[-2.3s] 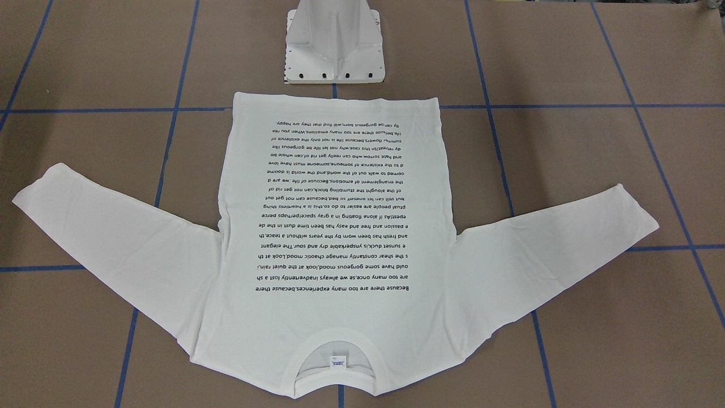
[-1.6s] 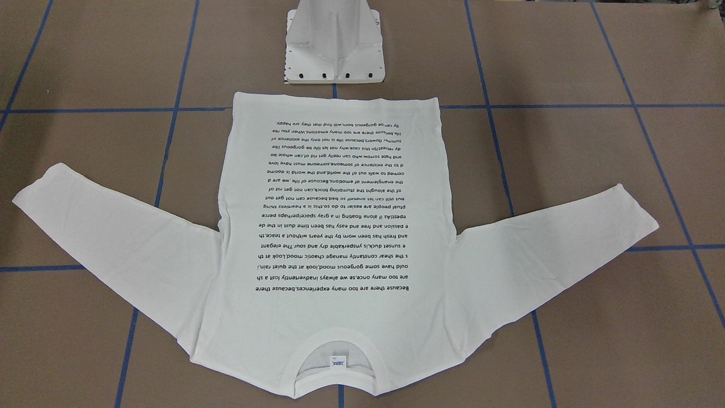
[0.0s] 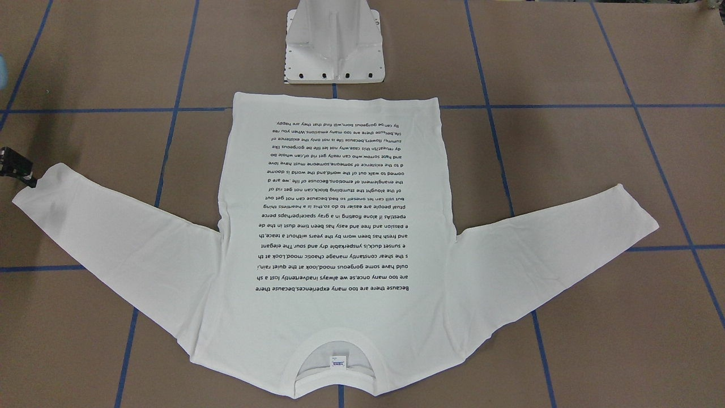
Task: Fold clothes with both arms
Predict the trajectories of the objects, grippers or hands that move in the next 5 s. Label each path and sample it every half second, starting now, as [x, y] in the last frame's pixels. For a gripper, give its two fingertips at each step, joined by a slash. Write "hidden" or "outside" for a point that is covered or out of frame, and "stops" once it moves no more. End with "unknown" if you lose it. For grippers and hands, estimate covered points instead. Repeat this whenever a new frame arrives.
white long-sleeved shirt with black text: [335, 245] [335, 245] [335, 245] [335, 245] [336, 245] [336, 246] [337, 246] [345, 248] [357, 248] [367, 247] [367, 247]
robot's right gripper: [34, 185]/outside [48, 184]/[6, 190] [55, 183]/[16, 187] [53, 182]/[17, 186] [49, 183]/[28, 185] [44, 182]/[43, 183] [54, 192]/[53, 192] [125, 213]/[123, 213] [265, 212]/[263, 212] [374, 214]/[372, 215] [384, 234]/[382, 234]

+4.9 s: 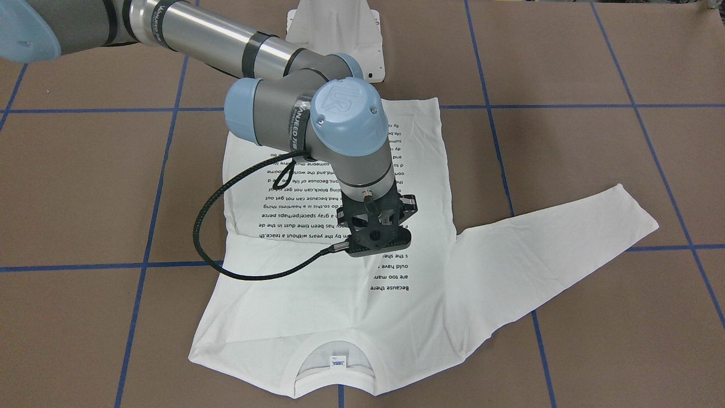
robot's left gripper: outside outside outside outside outside/[689, 189] [674, 181]/[640, 187] [665, 195]/[633, 200] [662, 209]/[629, 214] [660, 210]/[627, 215] [659, 209]/[627, 213] [654, 208]/[622, 212]
robot's right gripper: [383, 231]/[381, 231] [401, 252]/[400, 253] [446, 246]/[430, 251] [461, 235]/[419, 249] [394, 214]/[347, 221] [267, 201]/[215, 209] [200, 193]/[143, 202] [189, 189]/[133, 198] stops

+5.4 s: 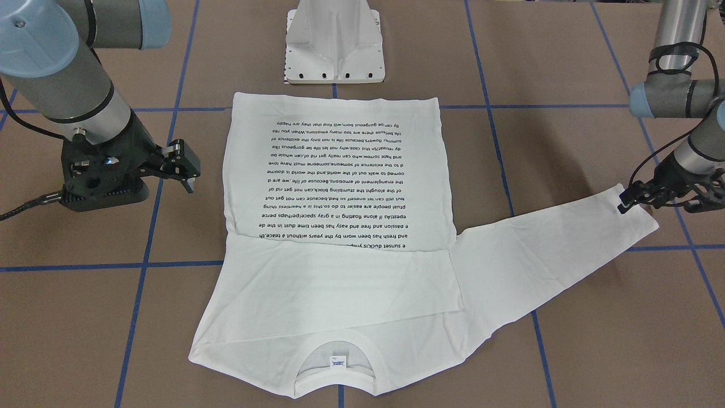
white long-sleeved shirt with black text: [367, 247] [367, 247] [367, 247] [367, 247] [366, 247] [359, 248] [349, 248] [338, 247] stops
robot's left gripper: [652, 207]/[620, 211] [650, 208]/[621, 211] [642, 210]/[624, 212] [630, 211]/[628, 212] [619, 207]/[619, 207] [571, 209]/[570, 209] [462, 221]/[461, 221] [331, 227]/[330, 227] [288, 212]/[286, 212] [260, 216]/[259, 216] [252, 214]/[251, 214]
robot's right gripper: [190, 189]/[133, 198] [188, 189]/[131, 199] [186, 191]/[129, 200] [184, 192]/[127, 201] [177, 191]/[121, 199] [149, 171]/[94, 178] [123, 164]/[71, 170] [117, 168]/[66, 173] [117, 173]/[66, 177] [118, 178]/[68, 182] [123, 179]/[74, 184]

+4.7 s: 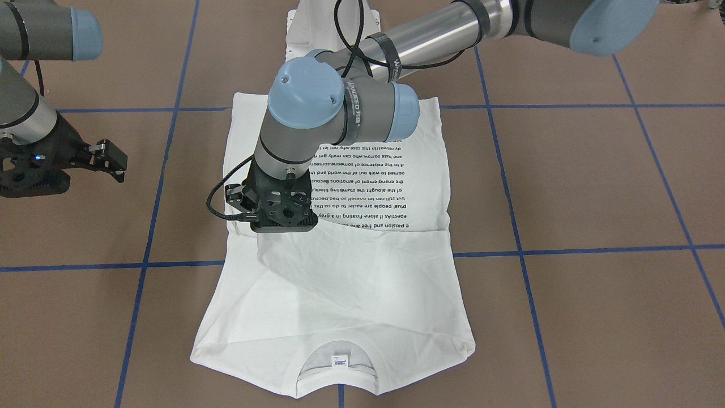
robot's left gripper: [258, 218]/[257, 218] [247, 212]/[245, 212] [247, 213]/[217, 210] [263, 211]/[216, 207] [340, 190]/[297, 184] [447, 142]/[406, 135] [491, 115]/[452, 110] [490, 109]/[451, 104] stops
robot's right gripper: [121, 178]/[71, 183] [124, 182]/[75, 186] [128, 187]/[79, 192] [134, 183]/[85, 189] [187, 149]/[141, 152] [241, 117]/[201, 118] [257, 101]/[221, 102] [260, 103]/[226, 104] [253, 103]/[219, 103] stops

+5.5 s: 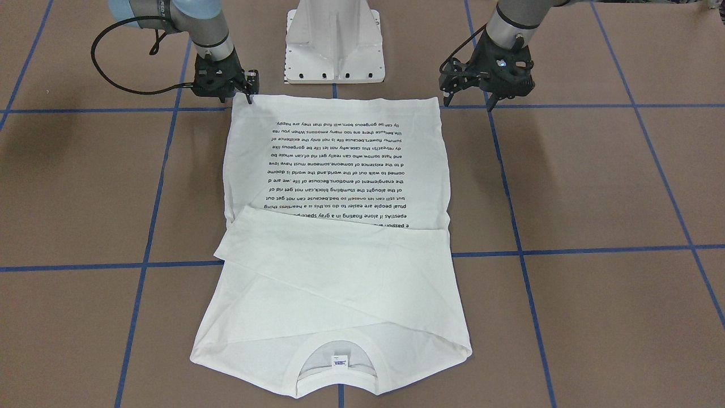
robot's left gripper: [485, 110]/[446, 105] [485, 110]/[446, 105] [481, 107]/[442, 104] [459, 92]/[425, 92] [447, 92]/[418, 93] [447, 95]/[420, 97] [450, 100]/[423, 102] [448, 105]/[421, 106] [444, 107]/[420, 108] [436, 109]/[426, 110] [425, 106]/[424, 106]
robot's right gripper: [249, 102]/[225, 101] [239, 103]/[237, 103] [244, 100]/[243, 100] [248, 98]/[247, 98] [248, 98]/[247, 98] [247, 100]/[246, 100] stops

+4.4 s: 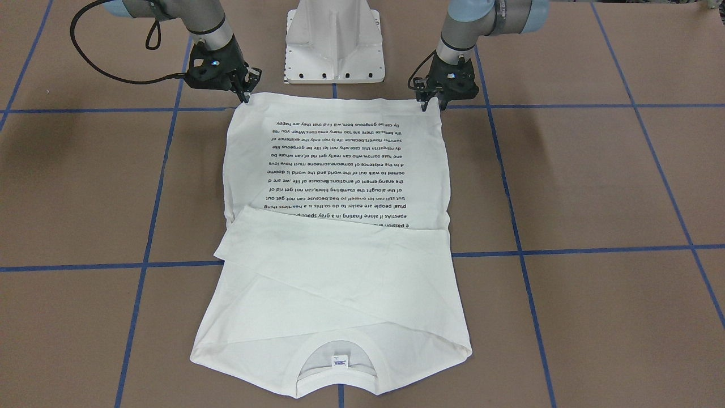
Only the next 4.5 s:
white long-sleeved shirt with black text: [335, 246] [335, 246] [335, 245] [332, 210] [328, 176] [327, 165] [327, 181] [327, 197] [327, 212] [326, 227]
robot's left gripper: [440, 109]/[424, 109] [428, 108]/[425, 108] [421, 92]/[420, 92] [421, 70]/[420, 70] [419, 36]/[418, 36] [421, 14]/[420, 14] [426, 55]/[425, 55] [452, 120]/[451, 120] [456, 179]/[455, 179] [456, 220]/[455, 220]
robot's right gripper: [246, 101]/[245, 101] [245, 103]/[244, 103] [239, 103]/[239, 103] [217, 72]/[216, 72] [213, 33]/[212, 33] [213, 24]/[212, 24] [216, 73]/[214, 73] [196, 133]/[195, 133] [192, 188]/[191, 188] [183, 230]/[181, 230]

